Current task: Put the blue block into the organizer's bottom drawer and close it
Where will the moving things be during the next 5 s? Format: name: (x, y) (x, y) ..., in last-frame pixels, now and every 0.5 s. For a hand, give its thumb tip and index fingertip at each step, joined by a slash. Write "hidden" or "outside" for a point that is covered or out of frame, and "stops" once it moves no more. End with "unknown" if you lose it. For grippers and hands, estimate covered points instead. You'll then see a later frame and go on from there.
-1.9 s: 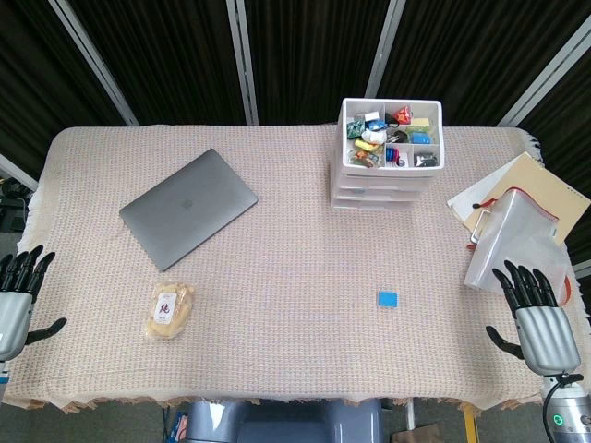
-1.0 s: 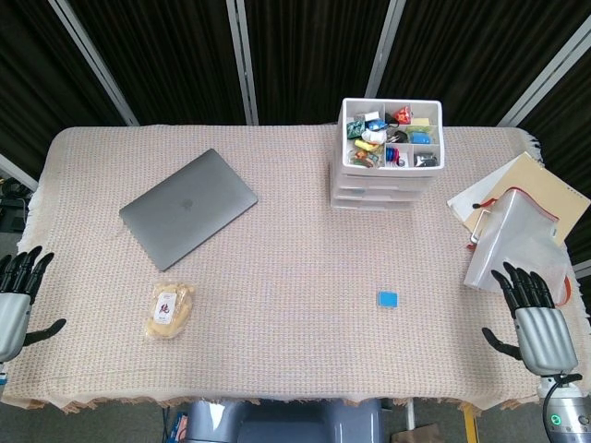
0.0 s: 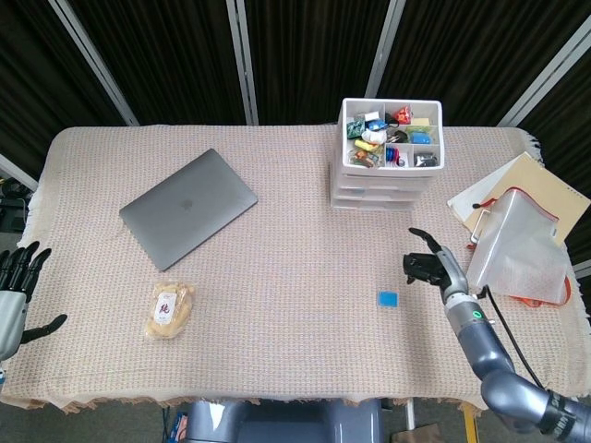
clear plastic drawer: (373, 186) (373, 186) (373, 186) (373, 186) (373, 186) (372, 185) (372, 185) (372, 185) (369, 191) (366, 204) (364, 215)
left hand: (66, 316)/(50, 249) (68, 316)/(53, 248) (67, 314)/(51, 246) (67, 314)/(51, 246) (67, 315)/(52, 247) (70, 317)/(55, 249) (72, 318)/(58, 250) (73, 319)/(60, 251) (75, 321)/(63, 252) (77, 322)/(66, 253) (78, 322)/(67, 254)
right hand: (408, 281)/(410, 230) (368, 272)/(374, 227) (356, 258)/(364, 220) (350, 246)/(359, 212) (348, 242)/(359, 209) (347, 236)/(359, 205) (353, 233)/(367, 204) (349, 231)/(361, 202) (348, 236)/(357, 207) (347, 249)/(353, 220) (343, 267)/(350, 234)

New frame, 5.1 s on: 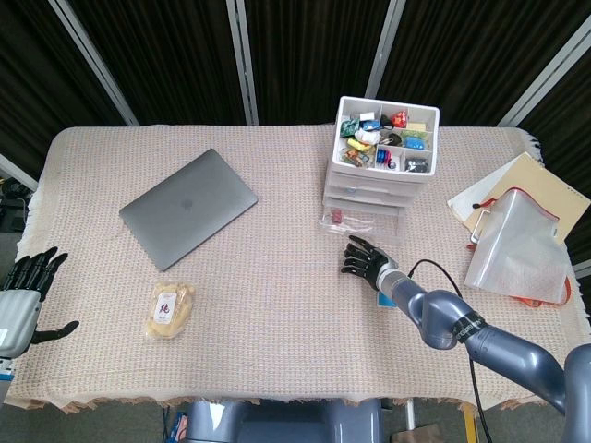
blue block: (388, 299) hidden (388, 299) (388, 299) (388, 299) (388, 299) (387, 300) (378, 288) (387, 234) (386, 228) (386, 228)
right hand: (342, 270)/(350, 236) (342, 286)/(347, 246) (370, 291)/(382, 253) (391, 309)/(392, 265) (394, 314)/(391, 275) (389, 311)/(388, 284) (386, 310)/(387, 291) (377, 297)/(378, 278) (386, 245)/(389, 225) (388, 236)/(393, 207) (383, 240)/(385, 208)

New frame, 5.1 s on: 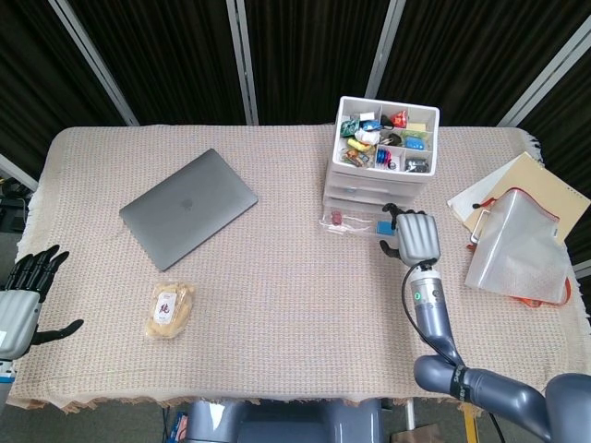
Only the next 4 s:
blue block: (386, 228) (386, 228) (386, 228) (386, 228) (386, 224) (387, 214) (388, 206) hidden hidden
clear plastic drawer: (364, 216) (364, 216) (364, 216) (364, 216) (364, 213) (365, 202) (368, 190) stops
left hand: (83, 321)/(68, 252) (82, 320)/(66, 251) (82, 319)/(64, 251) (82, 319)/(64, 250) (83, 318)/(65, 250) (83, 318)/(65, 249) (83, 318)/(65, 249) (83, 318)/(65, 249) (76, 316)/(56, 248)
right hand: (381, 242)/(383, 209) (377, 260)/(362, 236) (376, 265)/(348, 252) (380, 262)/(344, 250) (392, 256)/(352, 235) (401, 247)/(362, 223) (408, 239)/(370, 212) (406, 240)/(369, 212) (404, 248)/(373, 226)

